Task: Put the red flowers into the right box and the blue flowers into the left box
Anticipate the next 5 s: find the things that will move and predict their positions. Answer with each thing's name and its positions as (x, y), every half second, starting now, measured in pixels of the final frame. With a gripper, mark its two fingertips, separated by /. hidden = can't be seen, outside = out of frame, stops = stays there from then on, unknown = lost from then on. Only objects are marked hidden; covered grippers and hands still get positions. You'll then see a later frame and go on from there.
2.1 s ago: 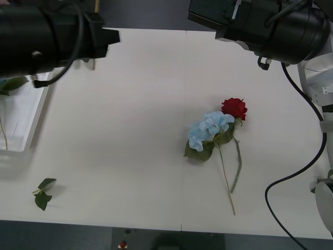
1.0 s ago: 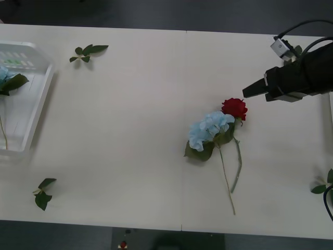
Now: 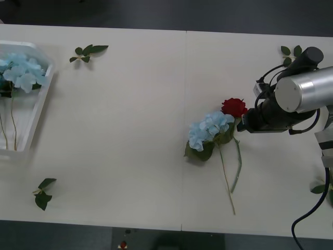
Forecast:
red rose: (235, 136) (235, 136) (234, 136) (241, 132) (258, 120) (324, 103) hidden hidden hidden hidden hidden
left gripper: outside outside outside (149, 131)/(117, 113) (142, 126)/(115, 102) (141, 121)/(117, 97) stops
right gripper: (238, 128)/(256, 123) (236, 129)/(248, 126) (234, 130)/(240, 129) (240, 127)/(242, 126) (258, 116)/(260, 116) (322, 100)/(324, 99) outside outside outside outside (276, 131)/(297, 128)

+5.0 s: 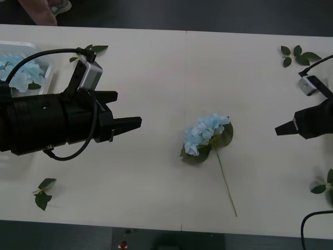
right gripper: (276, 131)/(297, 128) (233, 151)/(254, 148) (219, 167)/(240, 163) (208, 171)/(231, 165) (210, 176)/(232, 170) (220, 176)/(227, 174) (229, 161)/(232, 160) (238, 143)/(240, 143) (228, 152)/(241, 151) (212, 166)/(233, 162) (208, 170)/(231, 166)

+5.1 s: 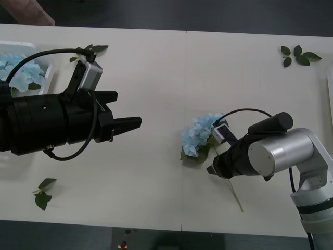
blue hydrangea: (211, 151) (211, 151) (211, 150) (209, 135) (225, 96) (217, 67) (201, 41) (188, 21) stops
left gripper: (141, 122)/(117, 96) (141, 122)/(117, 96) (141, 122)/(117, 96) (141, 122)/(117, 96) (141, 122)/(117, 96) (147, 122)/(125, 102) (154, 121)/(134, 110) (167, 120)/(149, 115) (202, 115)/(181, 112) (204, 114)/(198, 113) (208, 111)/(206, 111)
right gripper: (208, 170)/(231, 166) (214, 173)/(232, 170) (224, 171)/(229, 170) (227, 159)/(229, 159) (231, 127)/(232, 127) (219, 101)/(221, 101) (204, 77)/(205, 77) (191, 57)/(193, 58) stops

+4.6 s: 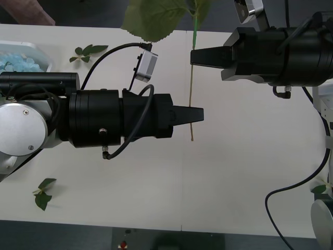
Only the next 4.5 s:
blue hydrangea: (188, 21) (185, 20) (115, 37) (45, 55) hidden hidden (5, 91) stops
left gripper: (203, 115)/(201, 114) (209, 110)/(207, 110) (134, 98)/(132, 98) (59, 86)/(58, 86) outside outside outside outside outside (86, 107)/(66, 94)
right gripper: (191, 57)/(193, 58) (191, 55)/(190, 59) (207, 61)/(207, 62) (223, 66)/(223, 64) (247, 81)/(249, 67) (282, 99)/(282, 71) (310, 108)/(305, 75) (313, 107)/(306, 73) stops

